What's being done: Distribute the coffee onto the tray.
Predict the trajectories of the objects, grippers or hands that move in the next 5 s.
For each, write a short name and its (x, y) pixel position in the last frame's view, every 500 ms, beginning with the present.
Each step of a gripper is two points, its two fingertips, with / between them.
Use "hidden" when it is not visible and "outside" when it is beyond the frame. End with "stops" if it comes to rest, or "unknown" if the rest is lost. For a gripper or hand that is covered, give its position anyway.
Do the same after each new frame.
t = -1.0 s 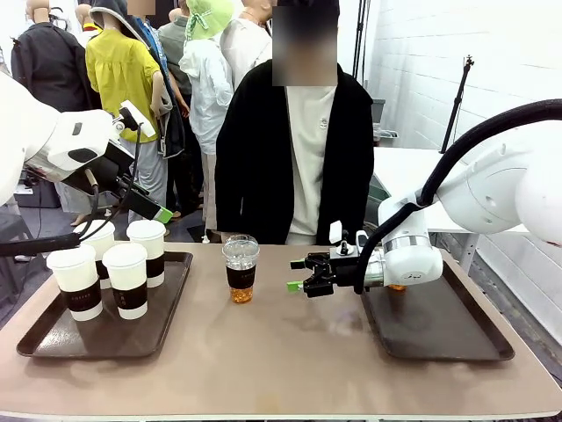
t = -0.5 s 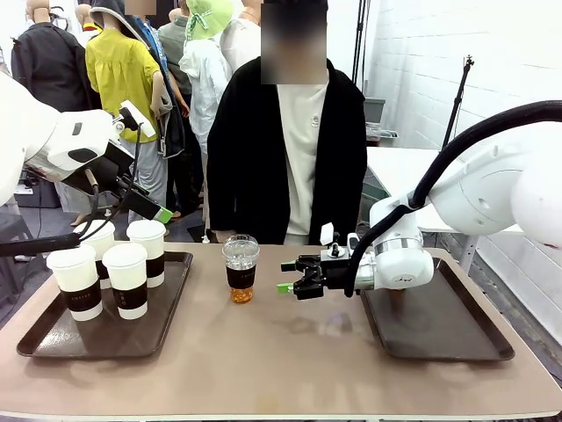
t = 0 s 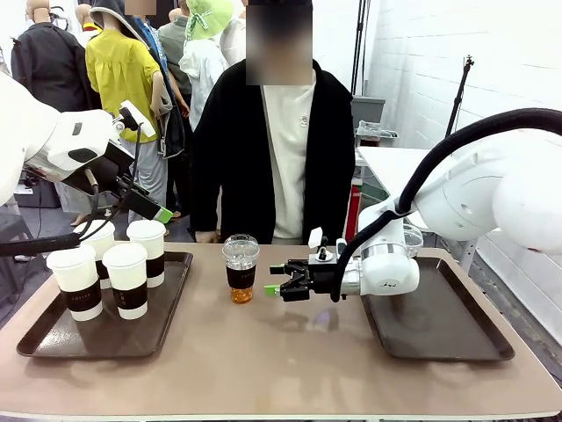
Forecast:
clear plastic iced coffee cup with black sleeve: (241, 268) (241, 268) (241, 268) (239, 268) (238, 268) (237, 268) (236, 267) (237, 261) (241, 252) (245, 243) (274, 231)
robot's right gripper: (270, 271)/(265, 289) (261, 267)/(255, 284) (256, 267)/(250, 285) (258, 266)/(250, 283) (251, 269)/(243, 285) (246, 268)/(238, 283) (243, 266)/(234, 281) (240, 266)/(230, 280) (238, 265)/(230, 275) (241, 255)/(233, 264) (272, 230)/(265, 239)

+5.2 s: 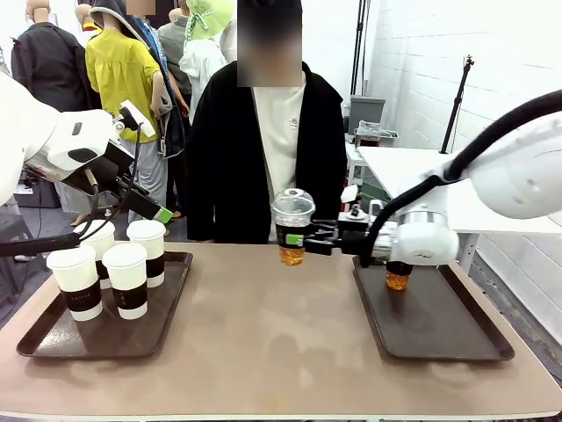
clear plastic iced coffee cup with black sleeve: (292, 226) (319, 230) (330, 235) (348, 240) (396, 249) (404, 270) (404, 282) (405, 288) stops
robot's right gripper: (292, 229)/(286, 238) (318, 233)/(313, 243) (317, 236)/(313, 245) (351, 242)/(347, 252) (392, 250)/(390, 260) (400, 270)/(400, 283) (400, 282)/(402, 296) (401, 288)/(404, 301) (401, 289)/(404, 304) (406, 287)/(410, 306) (423, 285)/(426, 302)

